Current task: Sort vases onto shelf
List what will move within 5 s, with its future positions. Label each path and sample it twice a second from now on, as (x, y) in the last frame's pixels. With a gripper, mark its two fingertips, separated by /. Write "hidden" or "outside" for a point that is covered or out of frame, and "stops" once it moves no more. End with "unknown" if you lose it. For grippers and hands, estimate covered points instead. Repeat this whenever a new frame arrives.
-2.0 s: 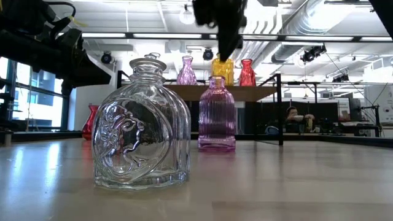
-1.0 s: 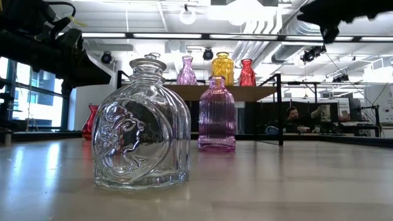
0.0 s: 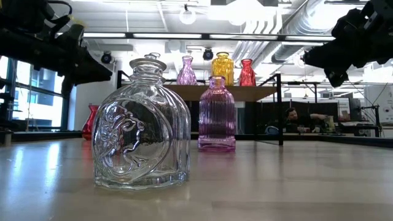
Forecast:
robot's left gripper: (112, 78)/(113, 74) (123, 26)/(123, 22) (161, 29)/(162, 26) (195, 14)/(195, 12) (210, 26)/(210, 24) (215, 55)/(216, 52) (218, 67)/(217, 64) (218, 72)/(217, 70) (221, 80)/(220, 78) (222, 82)/(222, 80) (218, 86)/(218, 85)

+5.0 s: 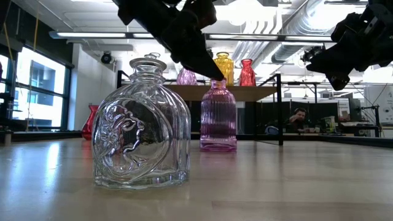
purple ribbed glass bottle vase: (218, 116) (215, 116) (206, 117) (201, 117) (199, 117) (198, 117) (198, 117) (198, 117) (196, 114) (191, 99) (186, 84)
robot's left gripper: (218, 86)/(218, 85) (215, 82)/(215, 82) (204, 86)/(204, 86) (200, 85)/(200, 85) (197, 88)/(197, 87) (195, 92)/(195, 91) (195, 95)/(195, 93) (195, 94)/(195, 94) (192, 87)/(192, 87) (187, 77)/(187, 77) (186, 57)/(186, 57)

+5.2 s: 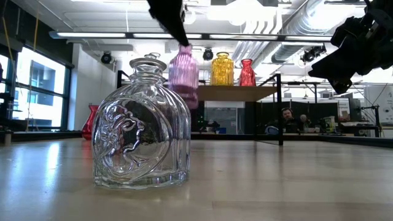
purple ribbed glass bottle vase: (184, 78) (185, 59) (185, 59) (187, 61) (186, 65) stops
robot's left gripper: (186, 45)/(186, 45) (188, 23)/(188, 23) (186, 29)/(186, 28) (186, 35)/(186, 35) (186, 41)/(186, 41) (186, 43)/(186, 43) (189, 45)/(189, 45) stops

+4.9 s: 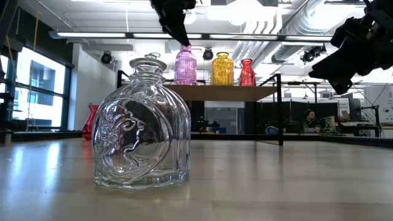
robot's left gripper: (186, 48)/(187, 47) (186, 47)/(187, 46) (188, 42)/(189, 41) (170, 18)/(170, 17) (120, 19)/(121, 17) (101, 32)/(100, 28) (99, 49)/(98, 44) (101, 61)/(100, 56) (101, 73)/(101, 69) stops
robot's right gripper: (312, 70)/(310, 74) (312, 70)/(310, 74) (312, 70)/(310, 74) (312, 70)/(310, 74) (312, 70)/(310, 74) (312, 70)/(310, 74) (312, 70)/(310, 74) (310, 72)/(307, 74) (298, 34)/(298, 40) (301, 19)/(300, 25) outside

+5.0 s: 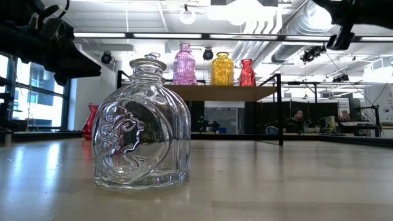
robot's right gripper: outside outside/(329, 6) (377, 18)/(380, 27) outside outside outside outside outside outside outside outside

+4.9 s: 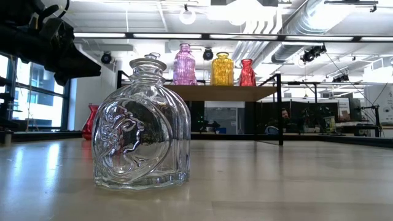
red ribbed glass bottle vase: hidden hidden hidden (374, 39) (328, 43) (298, 52) (266, 52) (257, 62) (257, 65) stops
robot's right gripper: outside outside outside outside (327, 12)/(327, 12) (305, 31)/(305, 31) (272, 31)/(272, 31) (265, 42)/(265, 42) (264, 45)/(264, 45) (262, 48)/(262, 48) (262, 48)/(262, 49)

